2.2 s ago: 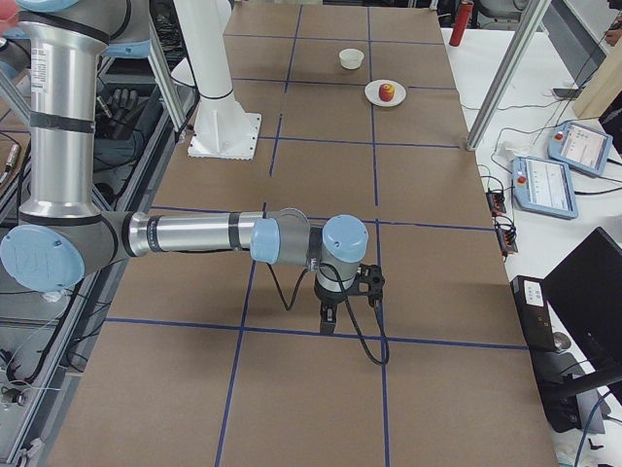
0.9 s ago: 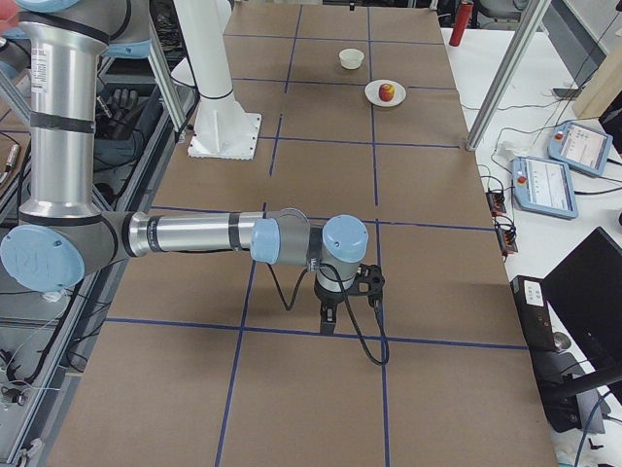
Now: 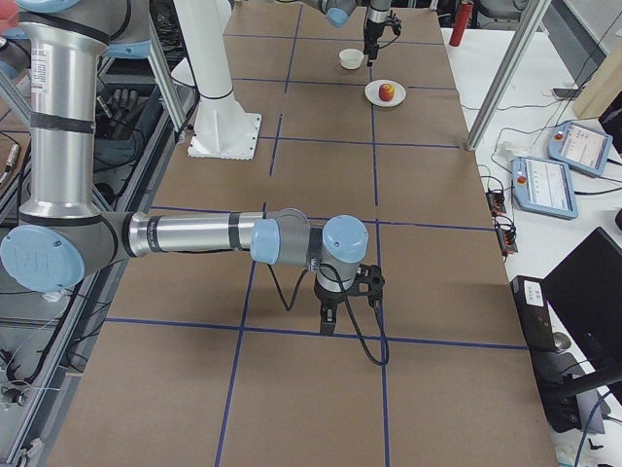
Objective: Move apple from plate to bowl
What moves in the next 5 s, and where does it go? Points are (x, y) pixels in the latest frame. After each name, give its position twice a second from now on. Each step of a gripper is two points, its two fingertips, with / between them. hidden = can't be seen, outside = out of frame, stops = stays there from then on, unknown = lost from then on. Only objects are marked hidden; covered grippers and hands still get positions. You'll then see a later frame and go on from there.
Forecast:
red-yellow apple: (387, 92) (387, 92) (388, 91) (390, 90) (392, 91) (394, 93) (394, 93) (394, 93) (393, 87) (392, 77) (388, 67)
robot's left gripper: (362, 59)/(365, 70) (376, 81)/(381, 91) (379, 88)/(384, 99) (380, 89)/(384, 100) (380, 88)/(385, 99) (381, 87)/(386, 98) (382, 89)/(387, 99) (386, 91)/(391, 101) (391, 91)/(396, 101) (392, 91)/(396, 99) (385, 63)/(388, 70)

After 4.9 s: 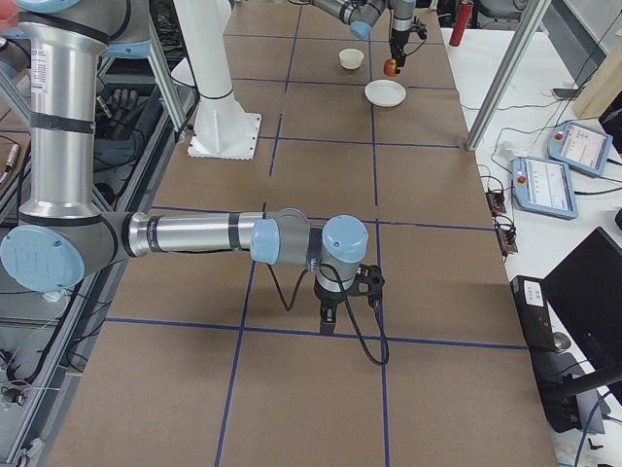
red-yellow apple: (391, 68) (375, 60) (360, 52) (351, 49) (351, 53) stops
robot's left gripper: (389, 69)/(393, 76) (357, 41)/(358, 48) (352, 45)/(353, 51) (352, 50)/(353, 56) (352, 54)/(353, 61) (352, 50)/(353, 59) (359, 25)/(355, 34) outside/(351, 8) outside outside outside

